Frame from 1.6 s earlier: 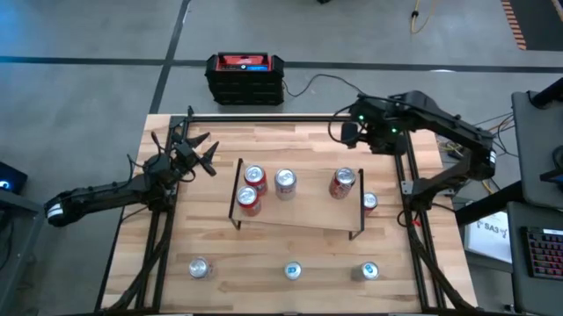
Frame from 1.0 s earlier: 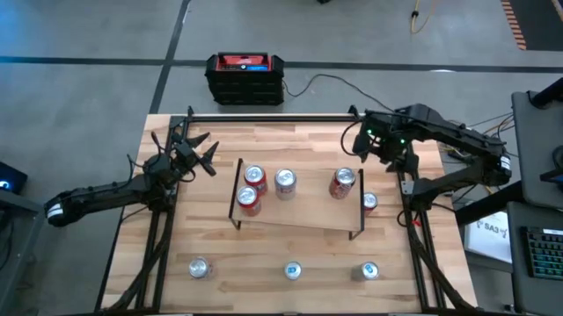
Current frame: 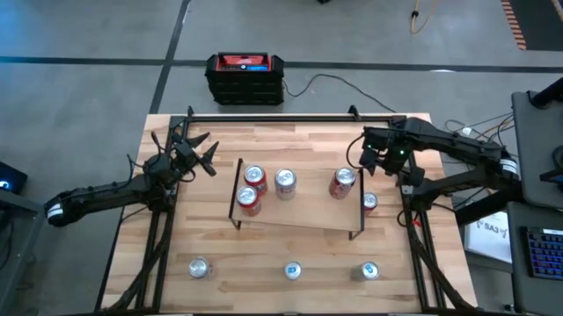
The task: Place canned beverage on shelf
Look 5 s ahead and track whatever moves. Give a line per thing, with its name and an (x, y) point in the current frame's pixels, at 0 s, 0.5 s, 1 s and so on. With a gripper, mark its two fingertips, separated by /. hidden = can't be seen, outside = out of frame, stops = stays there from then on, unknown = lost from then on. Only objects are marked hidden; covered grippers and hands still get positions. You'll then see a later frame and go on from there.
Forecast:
robot's right gripper: (371, 175)/(393, 185) (370, 170)/(392, 177) (370, 172)/(393, 178) (371, 175)/(394, 179) (374, 179)/(396, 181) (377, 192)/(398, 188) (374, 186)/(393, 181) (376, 191)/(387, 176) (366, 186)/(376, 170) (369, 191)/(372, 174) (375, 202)/(376, 184)

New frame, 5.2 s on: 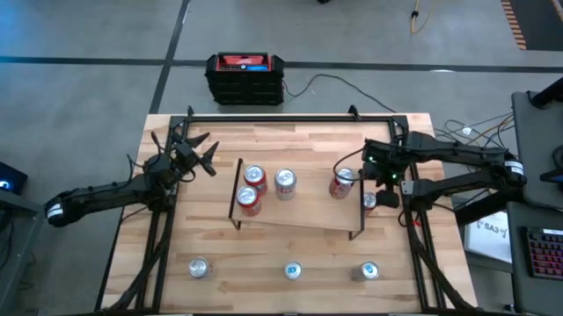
red soda can: (368, 205) (368, 205) (368, 205) (368, 205) (368, 205) (369, 208) (369, 212) (367, 220) (366, 229) (363, 238) (360, 247)
robot's right gripper: (375, 205)/(375, 187) (370, 208)/(368, 190) (368, 212)/(366, 193) (365, 213)/(363, 194) (364, 211)/(363, 194) (368, 211)/(368, 195) (371, 216)/(373, 200) (373, 226)/(374, 210) (372, 234)/(375, 219) (370, 247)/(372, 231) (369, 259)/(370, 243)

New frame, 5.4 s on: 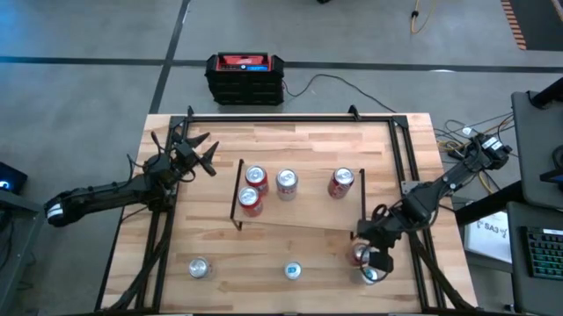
red soda can: (358, 254) (354, 259) (352, 261) stops
robot's right gripper: (369, 266)/(369, 249) (366, 272)/(365, 254) (366, 274)/(364, 256) (366, 276)/(361, 257) (375, 279)/(367, 261) (376, 278)/(375, 266) (353, 264)/(349, 247) (355, 275)/(343, 256) (340, 258)/(325, 233) (327, 194)/(323, 170) (344, 262)/(337, 235)

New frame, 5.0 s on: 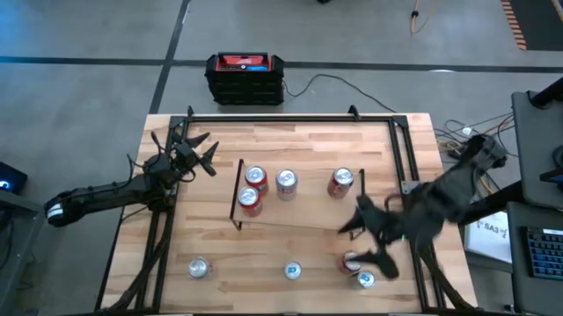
slim silver can with blue tab: (362, 280) (362, 280) (362, 280) (362, 280) (362, 280) (361, 280) (359, 281) (357, 281) (356, 282) (357, 283) (356, 300)
robot's right gripper: (344, 262)/(337, 235) (350, 284)/(352, 258) (359, 295)/(364, 273) (363, 299)/(371, 282) (368, 297)/(380, 284) (360, 294)/(373, 280) (348, 288)/(360, 273) (346, 286)/(358, 271) (350, 287)/(360, 275) (351, 289)/(361, 277) (351, 308)/(357, 292)

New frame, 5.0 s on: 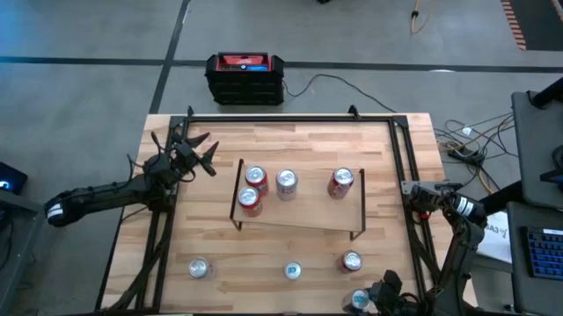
slim silver can with blue tab: (356, 300) (340, 270) (323, 239) (310, 218) (310, 211) stops
robot's right gripper: (351, 308)/(357, 292) (346, 292)/(353, 272) (318, 242)/(328, 226) (302, 221)/(314, 206) (302, 211)/(314, 198) (304, 209)/(318, 197) (302, 212)/(315, 201) stops

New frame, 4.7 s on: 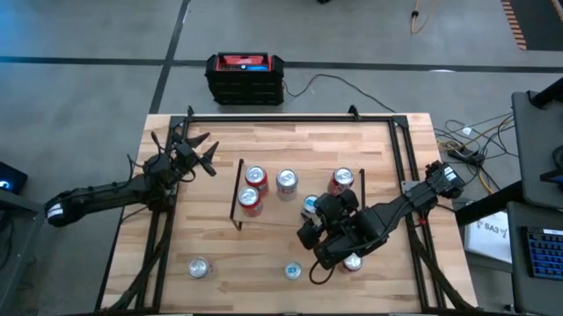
robot's right gripper: (302, 213)/(318, 200) (303, 213)/(319, 199) (307, 216)/(322, 200) (312, 213)/(326, 198) (318, 219)/(330, 202) (315, 211)/(326, 195) (308, 214)/(318, 196) (308, 215)/(315, 196) (307, 214)/(314, 194) (308, 213)/(315, 194) (308, 209)/(315, 189)

